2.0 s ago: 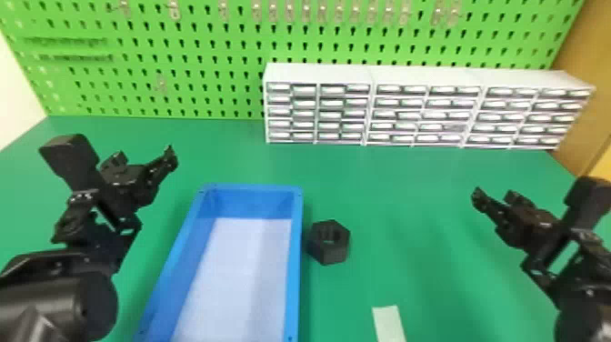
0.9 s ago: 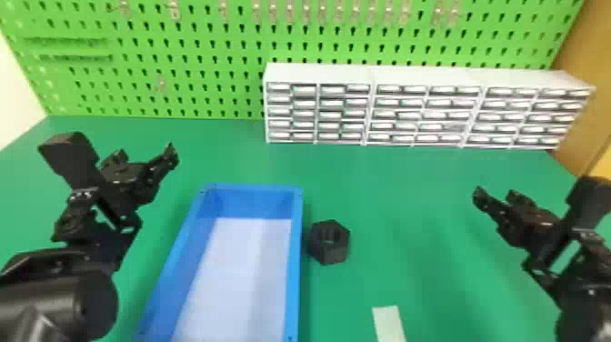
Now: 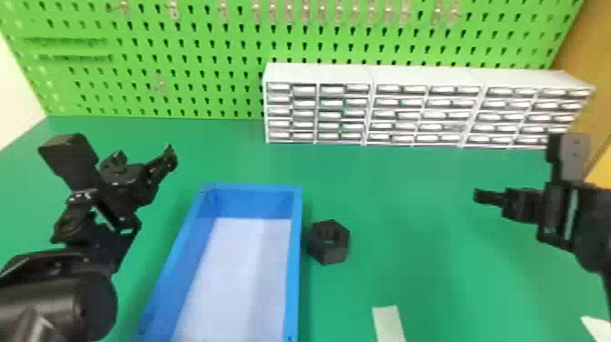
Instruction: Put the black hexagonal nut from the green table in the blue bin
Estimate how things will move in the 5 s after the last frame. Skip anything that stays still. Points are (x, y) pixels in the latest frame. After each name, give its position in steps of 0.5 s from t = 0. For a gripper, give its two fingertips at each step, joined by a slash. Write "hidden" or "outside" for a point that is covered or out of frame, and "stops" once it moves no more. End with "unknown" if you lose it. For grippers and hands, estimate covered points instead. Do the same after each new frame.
robot's right gripper: (474, 192)/(503, 194) (444, 190)/(471, 190) (423, 190)/(451, 187) (384, 199)/(411, 193) (360, 210)/(386, 203) (348, 213)/(373, 205) (336, 221)/(361, 212) (340, 222)/(364, 214) (340, 224)/(363, 215) (336, 227)/(359, 218) (335, 230)/(358, 221)

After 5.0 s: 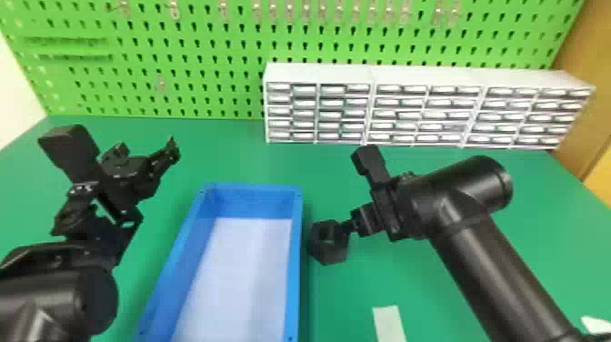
black hexagonal nut: (328, 242) (328, 242) (329, 244) (330, 247) (331, 248) (332, 246) (333, 245) (333, 245) (340, 231) (351, 209) (349, 180)
robot's right gripper: (335, 230)/(358, 221) (333, 233)/(356, 223) (332, 234)/(355, 224) (331, 240)/(354, 230) (331, 243)/(354, 233) (332, 243)/(352, 234) (336, 241)/(344, 237) (336, 242)/(344, 238) (340, 236)/(349, 232) (361, 210)/(367, 207) (362, 167)/(368, 164)

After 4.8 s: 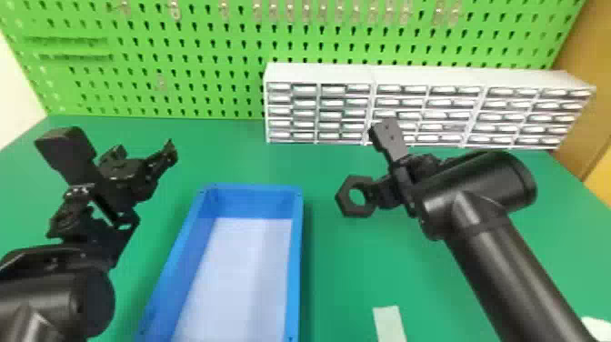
black hexagonal nut: (357, 196) (337, 155) (302, 140) (250, 164) (230, 188) (257, 214) (267, 225) stops
robot's left gripper: (121, 148)/(168, 142) (120, 149)/(167, 144) (118, 150)/(166, 145) (116, 152)/(164, 147) (116, 153)/(164, 147) (117, 152)/(164, 147) (117, 152)/(165, 147) (116, 153)/(163, 148) (115, 155)/(163, 149) stops
robot's right gripper: (364, 189)/(370, 186) (350, 139)/(356, 136) (306, 130)/(313, 128) (252, 158)/(259, 156) (234, 179)/(247, 173) (234, 185)/(269, 169) (239, 183)/(276, 167) (277, 176)/(313, 165) (355, 166)/(393, 163) (430, 173)/(473, 176) (486, 188)/(533, 199)

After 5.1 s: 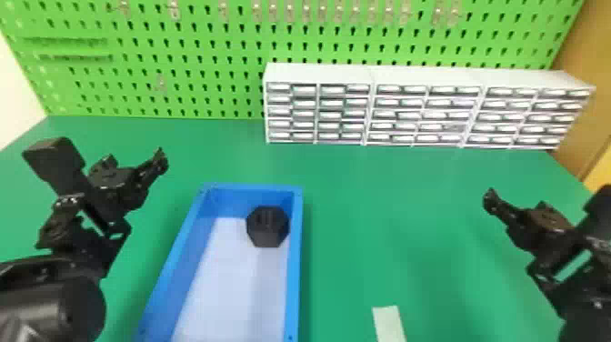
robot's right gripper: (488, 189)/(534, 201) (487, 193)/(530, 205) (485, 190)/(527, 202) (481, 191)/(524, 202) (480, 193)/(523, 204) (481, 192)/(523, 203) (482, 191)/(525, 202) (480, 190)/(521, 200) (480, 191)/(521, 201) (477, 189)/(518, 199) (474, 189)/(515, 198)

